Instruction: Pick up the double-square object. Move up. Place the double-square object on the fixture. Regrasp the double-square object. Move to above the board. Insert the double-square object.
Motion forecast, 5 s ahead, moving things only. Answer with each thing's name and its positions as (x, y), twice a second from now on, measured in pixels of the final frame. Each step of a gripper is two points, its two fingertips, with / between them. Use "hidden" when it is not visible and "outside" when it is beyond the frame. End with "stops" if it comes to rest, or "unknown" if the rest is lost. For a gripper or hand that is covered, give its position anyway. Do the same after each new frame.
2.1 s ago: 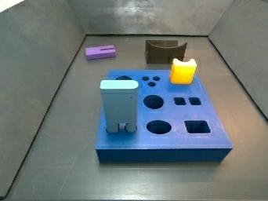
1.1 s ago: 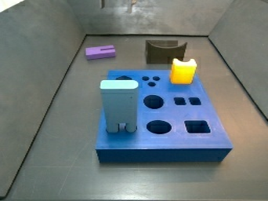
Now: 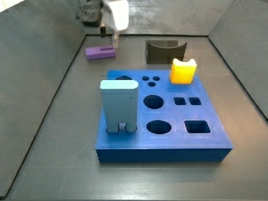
purple double-square object: (100, 52) (100, 52) (100, 52) (100, 52) (100, 52) (99, 52) (98, 49) (96, 38) (95, 26) (92, 11) (98, 12)
gripper: (116, 47)/(105, 38) (117, 56)/(111, 46) (117, 59)/(113, 49) (111, 60)/(108, 50) (110, 57)/(109, 52) (108, 56)/(106, 51) (107, 54)/(106, 50) (106, 42)/(105, 38) (105, 31)/(104, 27) (104, 16)/(103, 12) (103, 5)/(101, 1)

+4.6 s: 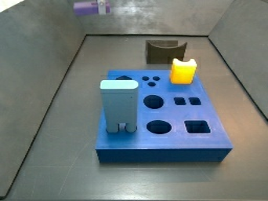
purple double-square object: (92, 8) (100, 13) (108, 19) (117, 24) (132, 15) (148, 6) (159, 3) (164, 10) (168, 17) (167, 38) (167, 48)
gripper: (103, 12)/(102, 8) (105, 8)/(102, 5) (118, 19)/(111, 16) (132, 26)/(122, 24) (148, 20)/(135, 20) (158, 4)/(145, 4) (166, 3)/(154, 2) (173, 3)/(161, 3) (171, 25)/(160, 25) (171, 44)/(160, 44) (179, 44)/(155, 44)

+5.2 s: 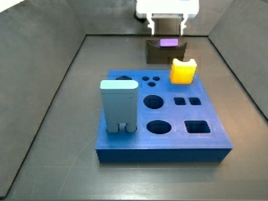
gripper: (180, 37)/(156, 37) (184, 20)/(158, 20) (189, 6)/(160, 5) (193, 2)/outside (191, 2)/outside outside outside outside outside (180, 17)/(153, 17) (177, 34)/(152, 35)

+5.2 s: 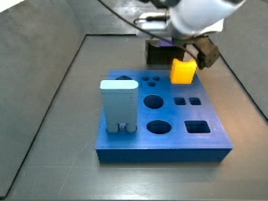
purple double-square object: (167, 48) (165, 47) (163, 38) (160, 21) (157, 8) (151, 0) hidden hidden hidden hidden hidden
gripper: (177, 39)/(152, 40) (177, 44)/(153, 45) (169, 40)/(158, 40) (167, 22)/(155, 22) (164, 5)/(151, 5) outside outside outside outside outside outside

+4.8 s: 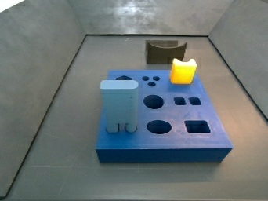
purple double-square object: hidden hidden (123, 0) (132, 1) (143, 5) (151, 12) (156, 22) (167, 26) (174, 31) (181, 40) (188, 50)
gripper: outside outside outside outside outside outside (170, 10)/(146, 6) (179, 14)/(156, 11) (185, 22)/(163, 20) (190, 37)/(170, 36) (196, 46)/(178, 45)

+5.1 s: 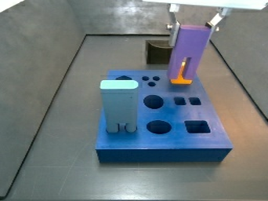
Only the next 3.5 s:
purple double-square object: (190, 52) (195, 63) (199, 68) (201, 73) (199, 75) (197, 78) (198, 79) (196, 80)
gripper: (197, 47)/(179, 46) (203, 58)/(184, 58) (210, 69)/(189, 70) (209, 68)/(190, 68) (208, 68)/(189, 68) (204, 73)/(185, 74) (207, 74)/(188, 75) (204, 75)/(185, 76)

